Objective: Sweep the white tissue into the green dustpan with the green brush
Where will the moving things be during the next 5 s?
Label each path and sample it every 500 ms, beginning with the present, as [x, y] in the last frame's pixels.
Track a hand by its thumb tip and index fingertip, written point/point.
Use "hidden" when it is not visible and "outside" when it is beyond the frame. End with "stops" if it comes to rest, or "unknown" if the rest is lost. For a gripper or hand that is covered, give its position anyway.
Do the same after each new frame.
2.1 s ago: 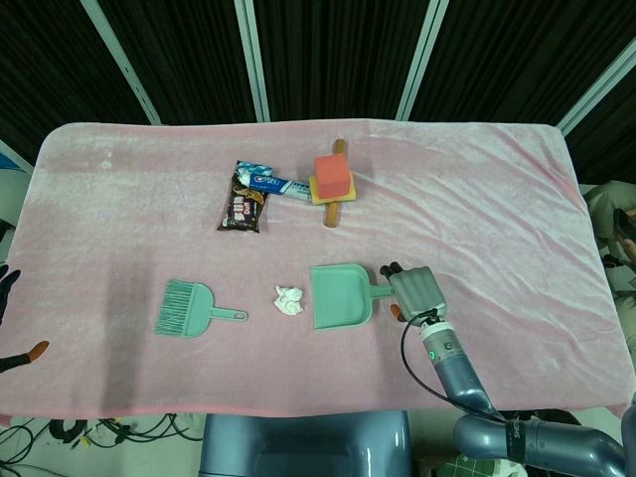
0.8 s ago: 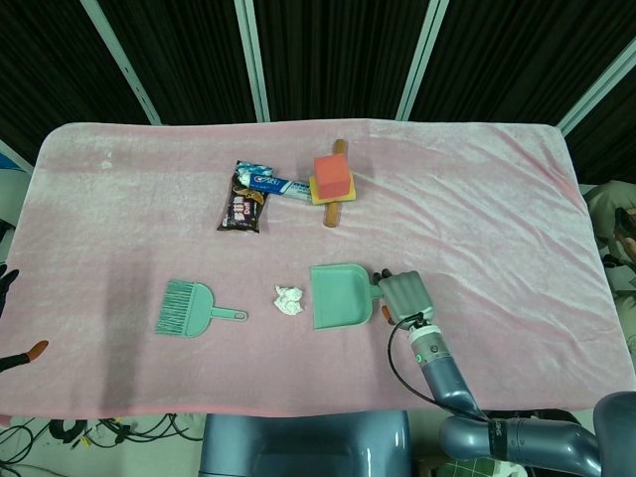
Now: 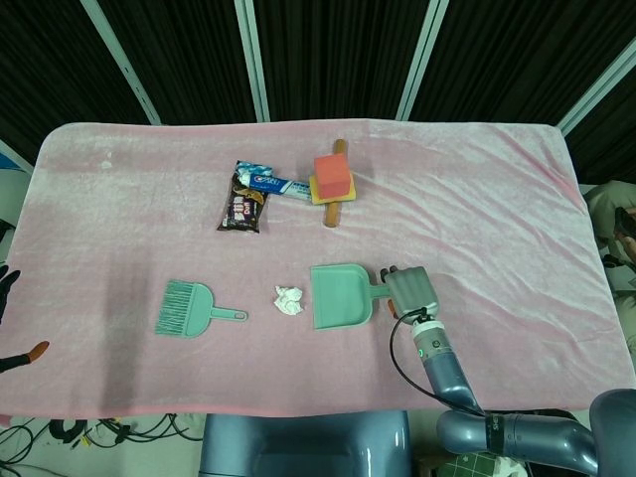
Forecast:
green brush: [195, 310] [195, 310] [195, 310] [195, 310] [195, 310] [195, 310] [195, 310] [194, 312] [214, 303] [250, 297] [284, 297]
green dustpan: [349, 295] [350, 292] [345, 293] [343, 297] [344, 295] [347, 292] [349, 293] [352, 294] [351, 292] [354, 291] [365, 289]
left robot hand: [49, 343]/[20, 271] [48, 342]/[19, 270] [55, 337]/[27, 266] [115, 307]/[112, 257] [183, 314]/[188, 281] [219, 324]/[226, 298] [226, 323]/[230, 303] [231, 324]/[232, 310] [249, 310]/[248, 295] [284, 294]/[282, 280] [317, 291]/[313, 278]

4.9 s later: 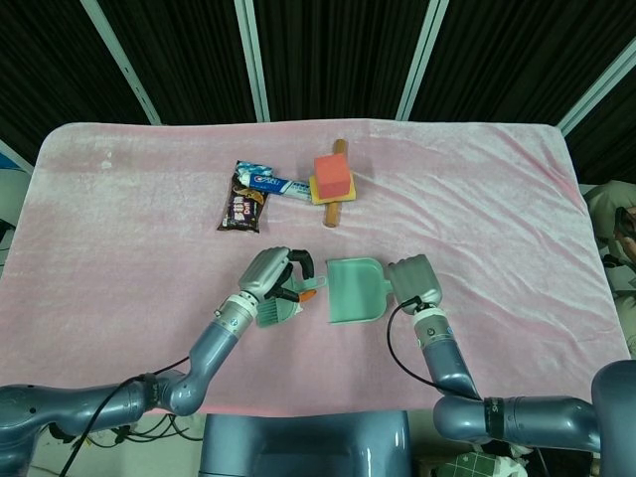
green brush: [282, 297] [294, 298] [331, 296] [340, 286] [317, 287] [316, 297] [346, 299] [356, 290] [324, 275] [273, 271] [248, 274]
green dustpan: [364, 289] [370, 290] [367, 293] [363, 299] [358, 302] [354, 306] [353, 308] [354, 309] [359, 306] [363, 307] [363, 315]
crumpled white tissue: [288, 305] hidden hidden hidden [319, 304] [318, 305] hidden hidden [345, 300] [347, 309] [347, 337]
left robot hand: [315, 291]/[311, 278] [327, 291]/[323, 278] [363, 290]/[359, 276] [371, 280]/[366, 266] [347, 280]/[342, 267] [347, 290]/[343, 277] [377, 293]/[373, 279] [386, 285]/[382, 270] [353, 269]/[347, 255] [302, 264]/[295, 249] [278, 267]/[272, 253]
right robot hand: [397, 292]/[392, 274] [402, 293]/[397, 276] [402, 297]/[397, 279] [396, 302]/[391, 283] [392, 305]/[386, 286] [388, 308]/[382, 289] [388, 310]/[382, 291] [390, 311]/[383, 291] [394, 309]/[387, 289] [397, 308]/[391, 287] [400, 308]/[392, 279]

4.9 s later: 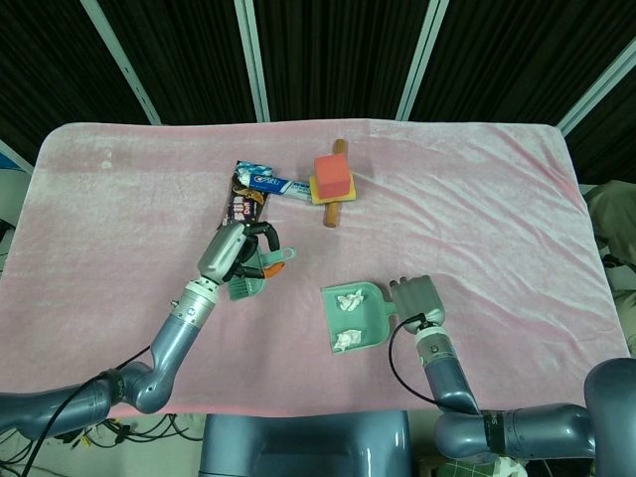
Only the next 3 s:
green brush: [254, 271] [232, 280] [209, 290] [215, 294] stops
crumpled white tissue: [348, 340] [346, 329] stops
left robot hand: [283, 263]/[276, 249] [263, 277]/[258, 262] [245, 299]/[245, 285] [237, 311]/[249, 270] [171, 309]/[174, 249] [97, 322]/[85, 251] [44, 344]/[20, 272]
right robot hand: [399, 309]/[392, 283] [404, 306]/[395, 267] [417, 301]/[408, 258] [418, 301]/[408, 258] [448, 309]/[439, 252] [494, 325]/[496, 259] [539, 342]/[554, 275]

